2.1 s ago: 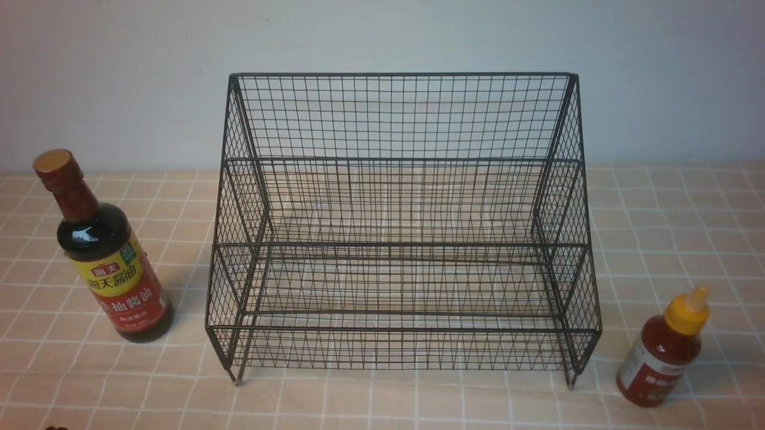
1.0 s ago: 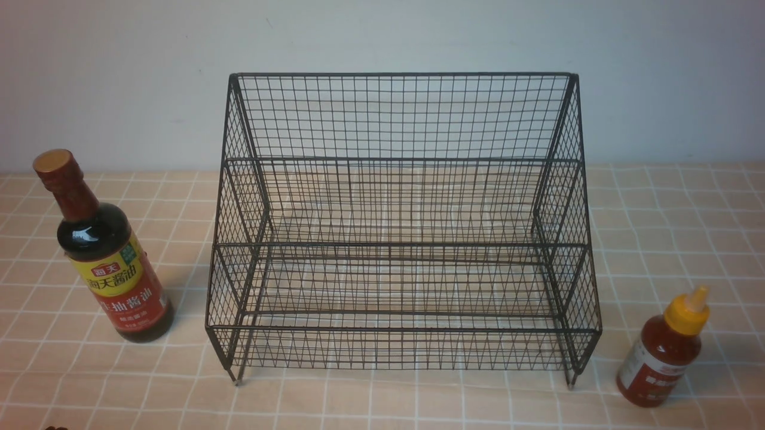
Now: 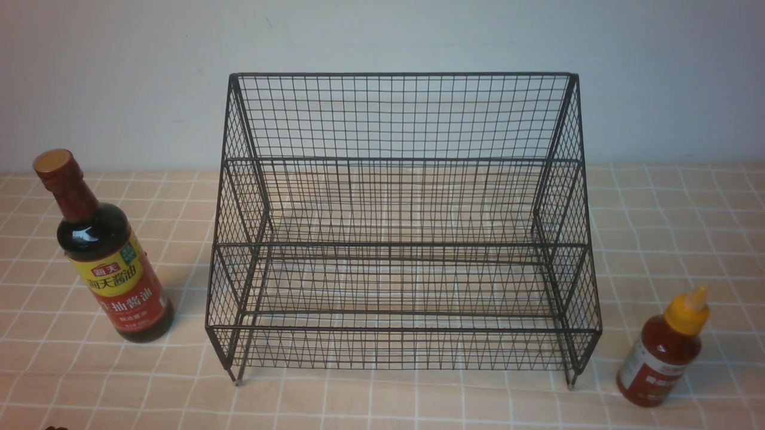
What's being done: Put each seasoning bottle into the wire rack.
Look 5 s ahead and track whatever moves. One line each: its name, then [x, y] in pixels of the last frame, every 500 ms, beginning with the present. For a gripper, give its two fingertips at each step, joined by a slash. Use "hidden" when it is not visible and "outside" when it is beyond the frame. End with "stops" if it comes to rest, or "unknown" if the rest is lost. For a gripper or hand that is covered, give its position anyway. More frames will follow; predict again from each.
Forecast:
red chili sauce bottle with yellow cap: [661, 352] [661, 352] [661, 352] [613, 311] [565, 269] [532, 257] [519, 292] [514, 306] stops
right gripper: outside [712, 318]/[702, 252] [662, 297]/[700, 293] [607, 254]/[646, 246] [551, 211]/[591, 199] [511, 201]/[553, 185] [494, 241]/[540, 222] [614, 247]/[649, 228] outside outside outside

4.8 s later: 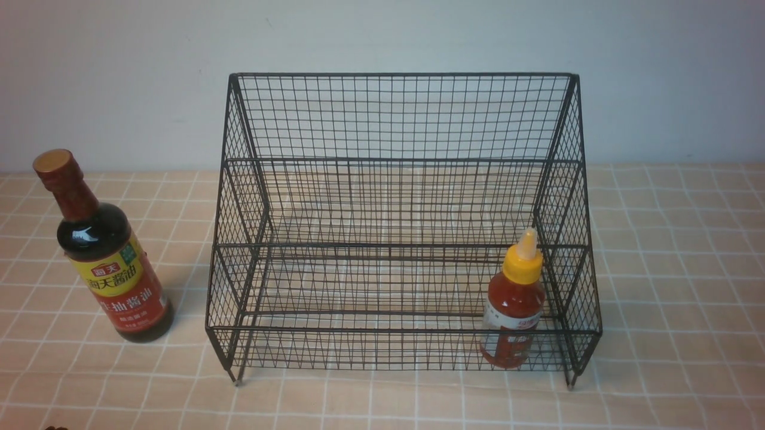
dark soy sauce bottle: [106, 254] [106, 254] [106, 254] [106, 254] [106, 254] [106, 254] [106, 254] [104, 256] [71, 131] [193, 120] [302, 152]
left gripper: [50, 428]/[62, 428] [50, 428]/[62, 428] [44, 417]/[57, 418] [22, 378]/[38, 384] outside [24, 160]/[59, 238] [80, 152]/[109, 196] [93, 174]/[133, 210] outside [191, 3]/[215, 15] [325, 52]/[345, 100]

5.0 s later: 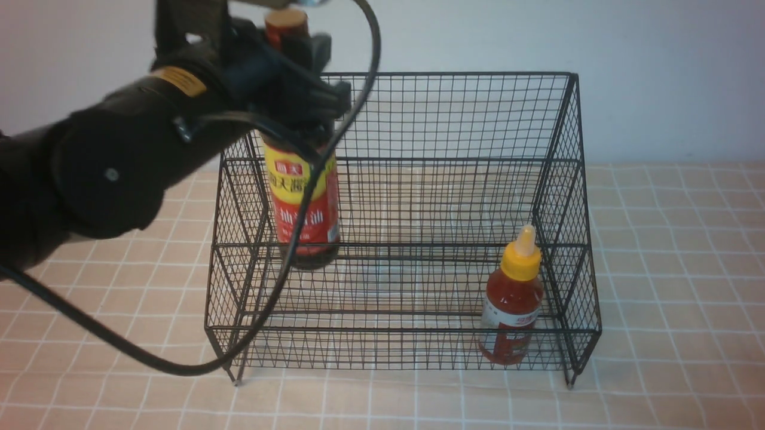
dark soy sauce bottle: [300, 149] [323, 191] [332, 208] stops
left gripper: [324, 48]/[344, 97] [347, 106]/[363, 145] [343, 125]/[332, 168] [239, 146]/[190, 222] [145, 245]/[123, 290] [50, 343]/[56, 358] [23, 399]/[39, 402] [39, 425]/[54, 426] [33, 425]/[46, 426] stops

